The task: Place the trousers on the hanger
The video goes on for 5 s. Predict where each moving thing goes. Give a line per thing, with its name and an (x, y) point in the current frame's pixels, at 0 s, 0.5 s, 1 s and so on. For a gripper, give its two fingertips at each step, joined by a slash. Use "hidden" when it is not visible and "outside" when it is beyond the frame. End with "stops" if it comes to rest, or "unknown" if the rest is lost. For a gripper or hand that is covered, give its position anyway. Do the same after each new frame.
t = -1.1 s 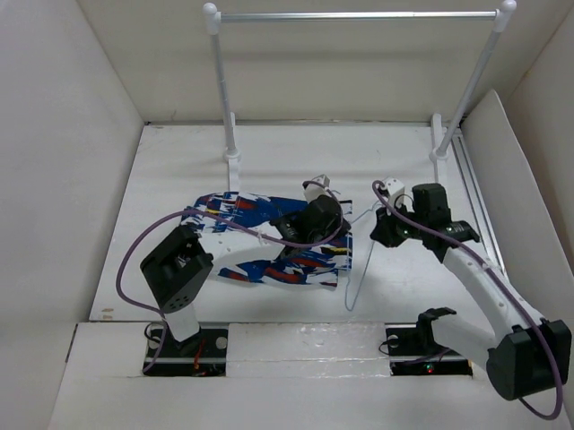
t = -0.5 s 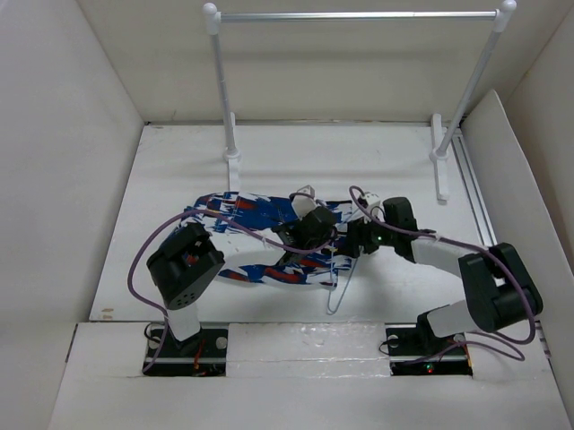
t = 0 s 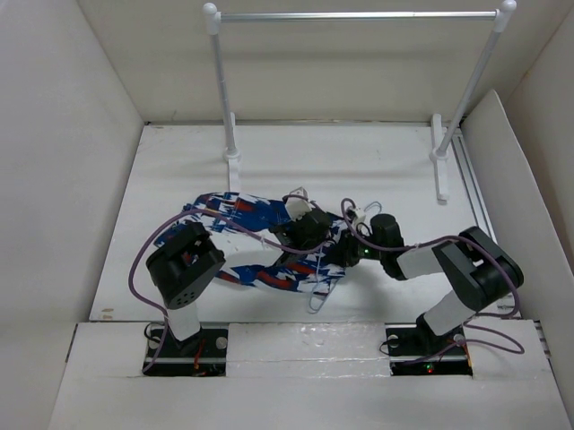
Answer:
blue, white and red patterned trousers: (260, 242) (289, 245) (304, 234) (322, 233) (326, 234) (324, 234) (324, 234) (322, 232) (305, 218) (307, 189) (325, 149)
light blue wire hanger: (332, 251) (324, 237) (313, 243) (304, 239) (310, 237) (321, 238) (322, 238) (319, 233) (317, 211) (309, 177) (350, 112)
robot's left gripper: (322, 231)/(324, 230) (304, 225)/(305, 224) (306, 232)/(308, 232) (286, 225)/(288, 225) (302, 218)/(303, 217) (312, 221)/(314, 221) (315, 219)/(317, 218) (311, 214)/(313, 214) (312, 190)/(314, 190) (296, 114)/(322, 108) (250, 101)/(288, 88)
robot's right gripper: (324, 258)/(324, 258) (350, 248)/(350, 248) (363, 216)/(363, 216) (392, 231)/(392, 231) (390, 242)/(390, 242) (387, 218)/(405, 211) (322, 258)/(335, 245) (303, 248)/(314, 240) (302, 226)/(302, 226) (291, 179)/(291, 179) (328, 128)/(328, 128)

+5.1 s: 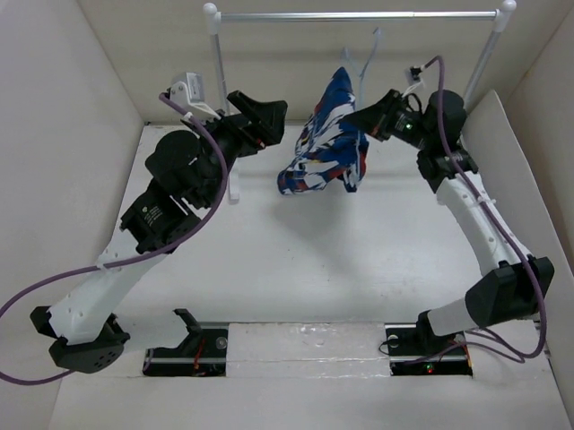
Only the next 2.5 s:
blue, white and red patterned trousers: (328, 141) (392, 116) (413, 113) (423, 124) (416, 119) (421, 122)
light blue wire hanger: (360, 99) (413, 79) (443, 75) (447, 88) (447, 74) (450, 78)
robot's left gripper: (248, 113)/(285, 102) (264, 195)/(298, 191) (261, 203)/(294, 197) (260, 205)/(293, 199) (261, 165)/(298, 158) (225, 182)/(261, 173)
robot's right gripper: (345, 115)/(345, 115) (413, 72)/(413, 72) (425, 79)/(425, 79) (438, 76)/(447, 85) (481, 74)/(501, 83) (401, 203)/(425, 201)

